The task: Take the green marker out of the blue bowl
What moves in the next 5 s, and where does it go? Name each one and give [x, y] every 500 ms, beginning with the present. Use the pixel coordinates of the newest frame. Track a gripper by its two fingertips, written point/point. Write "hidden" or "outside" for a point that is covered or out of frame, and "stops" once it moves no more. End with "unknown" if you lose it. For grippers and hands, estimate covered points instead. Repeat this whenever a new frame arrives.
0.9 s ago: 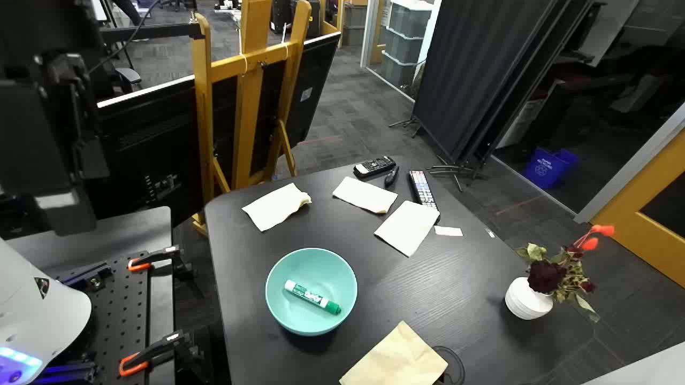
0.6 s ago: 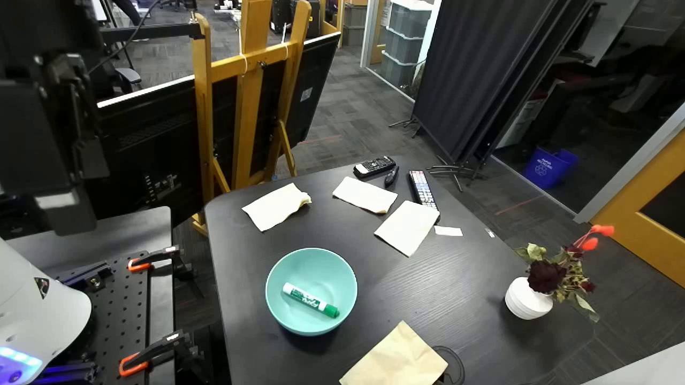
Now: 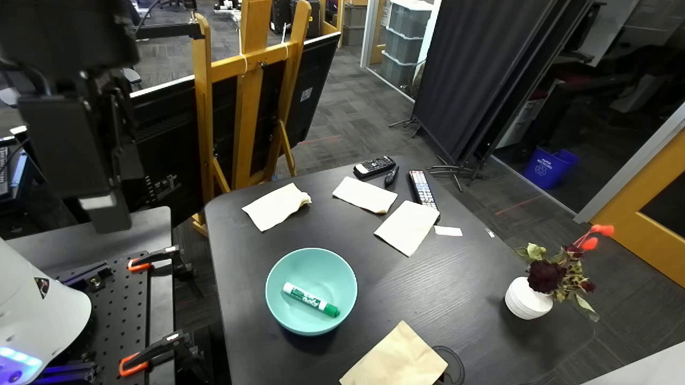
green marker: [311, 301] [312, 297] [312, 298] [311, 299] [311, 299] [311, 299] [311, 299] [311, 299] [311, 299] [312, 299] [319, 284]
gripper: [124, 225]/[135, 178] [222, 245]/[227, 199] [277, 263]/[286, 220] [297, 273]/[308, 233] [296, 278]/[308, 239] [294, 285]/[307, 247] [299, 302]/[314, 263] [304, 314]/[322, 277] [305, 321]/[322, 287] [314, 308]/[321, 295] [318, 303]/[322, 296]

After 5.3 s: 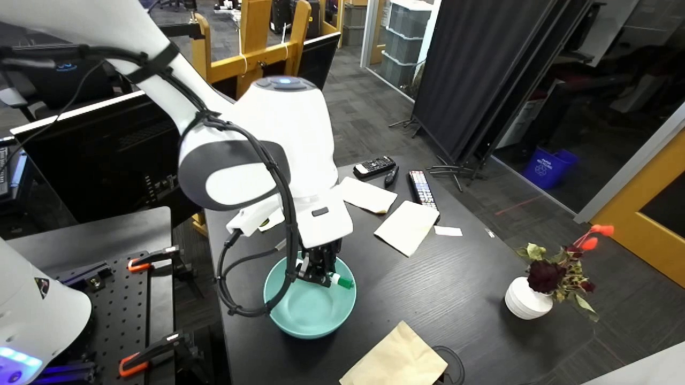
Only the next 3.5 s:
green marker: [323, 275] [324, 209] [327, 171] [337, 188] [347, 204] [347, 207] stops
gripper: [327, 285]/[331, 277] [329, 217]/[333, 209] [333, 178]/[335, 172] [348, 198]/[350, 192] [350, 210]/[351, 205] [350, 217]/[352, 208] [350, 214]/[356, 194] unknown

